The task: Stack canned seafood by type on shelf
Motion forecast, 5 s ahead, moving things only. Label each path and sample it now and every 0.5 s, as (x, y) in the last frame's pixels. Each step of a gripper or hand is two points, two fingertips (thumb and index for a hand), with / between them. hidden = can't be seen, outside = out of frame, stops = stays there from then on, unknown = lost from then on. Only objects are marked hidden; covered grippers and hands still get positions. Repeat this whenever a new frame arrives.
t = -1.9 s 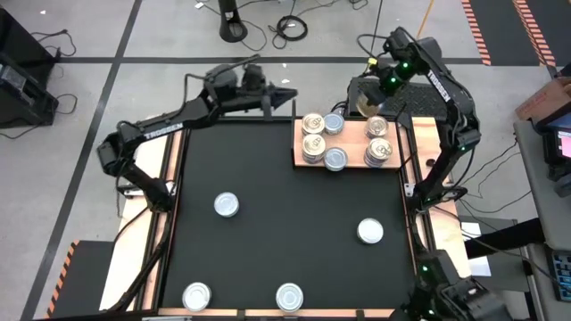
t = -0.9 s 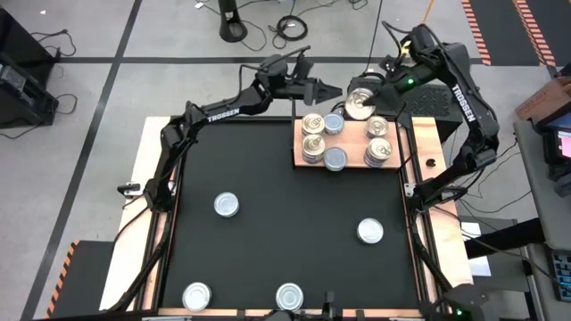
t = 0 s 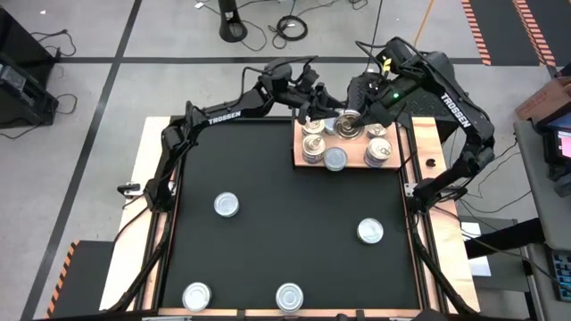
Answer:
gold pull-tab can: (348, 124) (346, 122) (345, 120) (344, 119) (347, 109) (356, 109) (366, 112) (375, 117) (378, 126) (375, 136) (377, 141)
robot's left gripper: (343, 109)/(339, 118) (340, 119)/(333, 126) (343, 118)/(339, 126) (342, 118)/(339, 124) (341, 111)/(341, 111) (353, 102)/(356, 98) (365, 111)/(368, 107) (369, 119)/(373, 114) (372, 123)/(375, 118) (369, 137)/(374, 131) (373, 151)/(378, 146)
robot's right gripper: (351, 125)/(351, 120) (351, 126)/(352, 120) (347, 119)/(349, 114) (347, 119)/(349, 114) (359, 106)/(363, 96) (371, 88)/(379, 77) (375, 85)/(385, 76) (372, 85)/(383, 78) (368, 79)/(378, 70) (369, 79)/(379, 70) (366, 92)/(376, 84)

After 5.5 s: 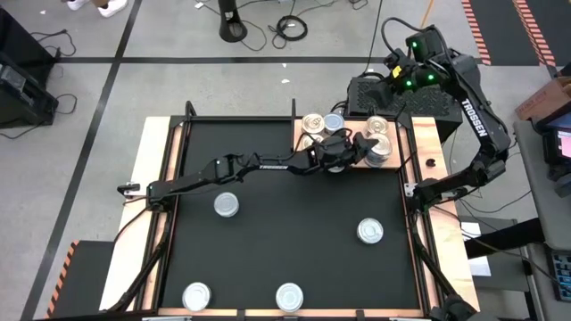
robot's left gripper: (373, 149)/(379, 141) (373, 149)/(380, 142) (373, 149)/(380, 141) (374, 148)/(381, 140) (374, 147)/(380, 139) (374, 147)/(381, 140) (374, 147)/(381, 140) (374, 150)/(381, 143) (373, 148)/(382, 150) (372, 140)/(382, 143) (371, 136)/(380, 139)
robot's right gripper: (366, 93)/(376, 85) (366, 95)/(377, 88) (393, 133)/(405, 124) (387, 164)/(394, 151) (383, 161)/(388, 147) (382, 156)/(385, 148) (382, 155)/(382, 155) (388, 152)/(388, 152) (386, 151)/(387, 151) (386, 148)/(386, 148) (383, 145)/(383, 145)

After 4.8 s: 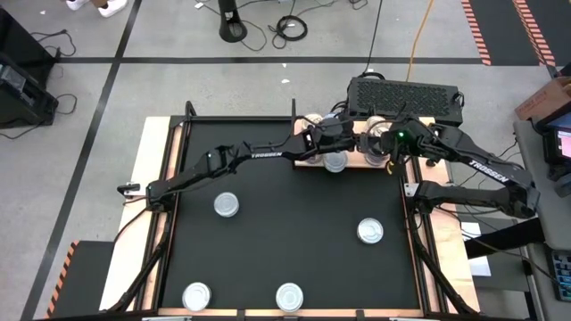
gold pull-tab can: (378, 144) (377, 144) (377, 144) (380, 142) (380, 141) hidden hidden hidden (382, 132) (382, 123) hidden
robot's left gripper: (371, 137)/(381, 139) (371, 136)/(380, 140) (368, 132)/(377, 136) (349, 102)/(361, 113) (293, 53)/(305, 66) (295, 58)/(302, 73) (289, 59)/(296, 71) (291, 60)/(298, 72) stops
robot's right gripper: (385, 143)/(385, 143) (380, 145)/(380, 145) (381, 148)/(382, 143) (383, 152)/(385, 143) (378, 155)/(381, 146) (375, 154)/(378, 145) (376, 152)/(380, 143) (377, 147)/(378, 146) (380, 140)/(380, 140) (379, 131)/(379, 131) (377, 122)/(377, 122)

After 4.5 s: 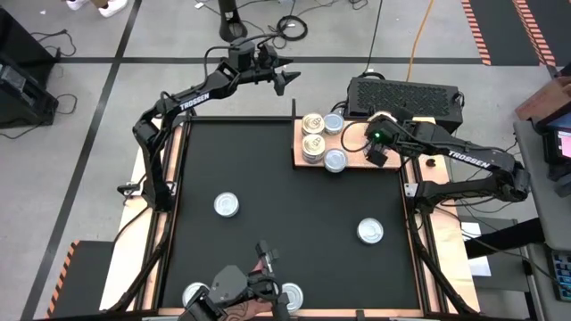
robot's right gripper: (379, 131)/(379, 131) (377, 122)/(377, 122) (374, 122)/(374, 122) (375, 125)/(375, 125) (374, 126)/(375, 125) (373, 123)/(378, 117) (354, 145)/(359, 140) (357, 142)/(358, 141) (361, 145)/(361, 145) (368, 149)/(368, 149) (354, 125)/(354, 125)

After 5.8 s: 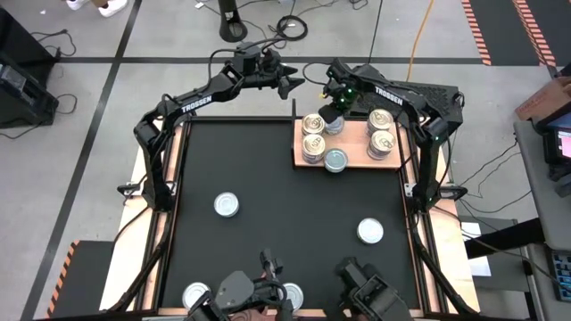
robot's right gripper: (333, 115)/(333, 115) (332, 119)/(332, 119) (333, 125)/(333, 125) (342, 128)/(342, 128) (344, 129)/(344, 129) (343, 126)/(343, 126) (338, 153)/(338, 153) (335, 159)/(335, 159) (341, 156)/(341, 156) (346, 150)/(346, 150) (345, 146)/(345, 146)

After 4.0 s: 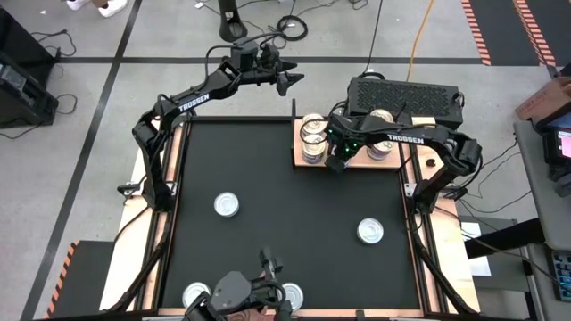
hand on the left: (274, 312)/(265, 271) (271, 315)/(261, 275) (268, 318)/(257, 279) (267, 319)/(255, 282) outside outside outside outside outside outside outside
robot's left gripper: (297, 66)/(303, 76) (297, 66)/(303, 76) (297, 66)/(303, 77) (288, 79)/(292, 94) (258, 167)/(262, 184) (223, 184)/(227, 197) (220, 183)/(223, 195) (222, 185)/(225, 197) (225, 192)/(225, 196) (224, 194)/(224, 194) (232, 193)/(232, 193)
robot's right gripper: (341, 156)/(341, 156) (346, 150)/(346, 150) (345, 146)/(345, 146) (352, 160)/(352, 160) (359, 211)/(359, 211) (335, 239)/(335, 239) stops

